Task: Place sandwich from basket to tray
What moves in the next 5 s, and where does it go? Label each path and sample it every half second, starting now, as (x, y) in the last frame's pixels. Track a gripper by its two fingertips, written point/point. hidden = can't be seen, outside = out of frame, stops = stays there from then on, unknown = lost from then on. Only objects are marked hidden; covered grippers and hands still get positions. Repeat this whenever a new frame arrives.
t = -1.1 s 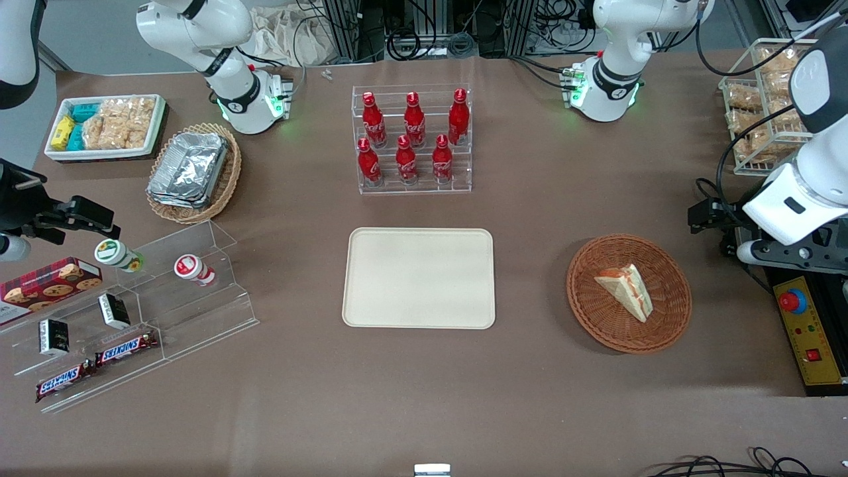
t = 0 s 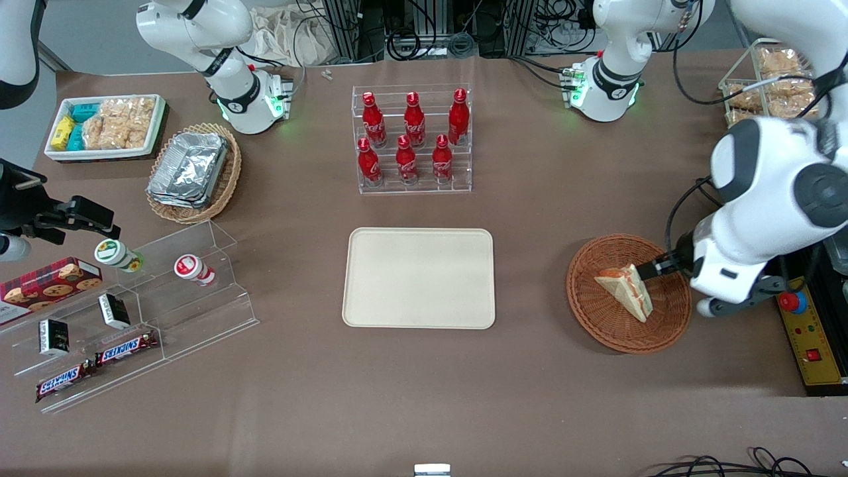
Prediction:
triangular wrapped sandwich: (627, 289) (627, 289) (627, 289) (627, 289) (627, 289) (627, 289) (627, 289) (627, 289) (625, 290) (629, 289) (620, 249)
gripper: (645, 280)/(685, 263) (619, 305)/(651, 282) (612, 310)/(643, 287) (610, 307)/(641, 285) (610, 309)/(639, 287) (613, 312)/(642, 290) (621, 311)/(651, 288) (621, 307)/(650, 285) (622, 304)/(634, 293) (638, 302)/(646, 296) (615, 254)/(625, 251)

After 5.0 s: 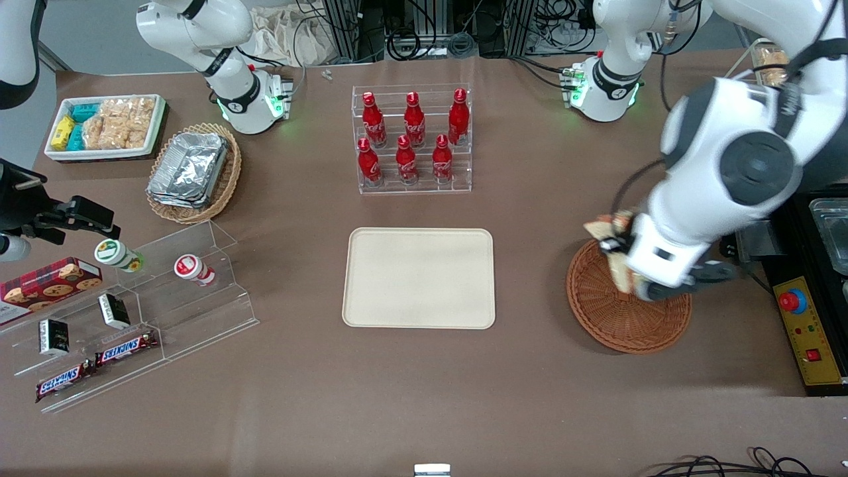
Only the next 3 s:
triangular wrapped sandwich: (620, 249) hidden hidden hidden hidden hidden (478, 268)
gripper: (615, 254)/(625, 251) (511, 252)/(520, 252) (476, 260)/(484, 260) (476, 260)/(484, 261) (477, 266)/(484, 267) (467, 265)/(491, 267) (500, 264)/(540, 264)

